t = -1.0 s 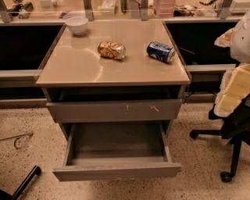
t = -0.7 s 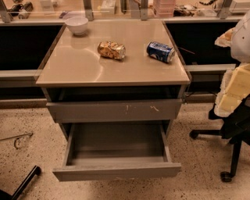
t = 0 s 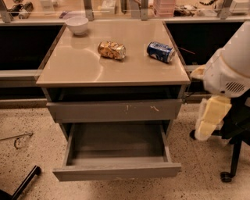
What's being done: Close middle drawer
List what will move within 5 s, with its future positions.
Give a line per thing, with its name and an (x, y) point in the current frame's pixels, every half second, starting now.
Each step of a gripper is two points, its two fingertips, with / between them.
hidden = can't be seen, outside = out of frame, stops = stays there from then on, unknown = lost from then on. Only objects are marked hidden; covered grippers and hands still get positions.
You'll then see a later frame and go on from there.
robot gripper: (191, 75)/(200, 138) (187, 88)/(197, 148) (183, 101)/(195, 158) (175, 121)/(189, 175) (164, 137)/(184, 189) (162, 140)/(181, 191) (156, 148)/(172, 197) (152, 154)/(166, 198) (153, 157)/(166, 198) (156, 167)/(169, 198) (151, 171)/(165, 198)

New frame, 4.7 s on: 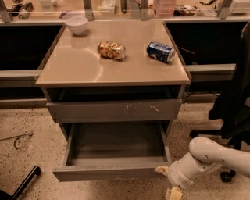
gray middle drawer: (117, 152) (117, 152) (117, 150) (117, 147) (116, 144) (116, 143) stops
robot gripper: (155, 170)/(169, 198) (149, 172)/(163, 198) (145, 168)/(158, 197) (141, 160)/(153, 194) (137, 152)/(148, 190) (137, 141)/(145, 183) (137, 138)/(144, 180) (138, 140)/(144, 183) (142, 147)/(146, 191) (140, 151)/(144, 194) (136, 152)/(141, 190)

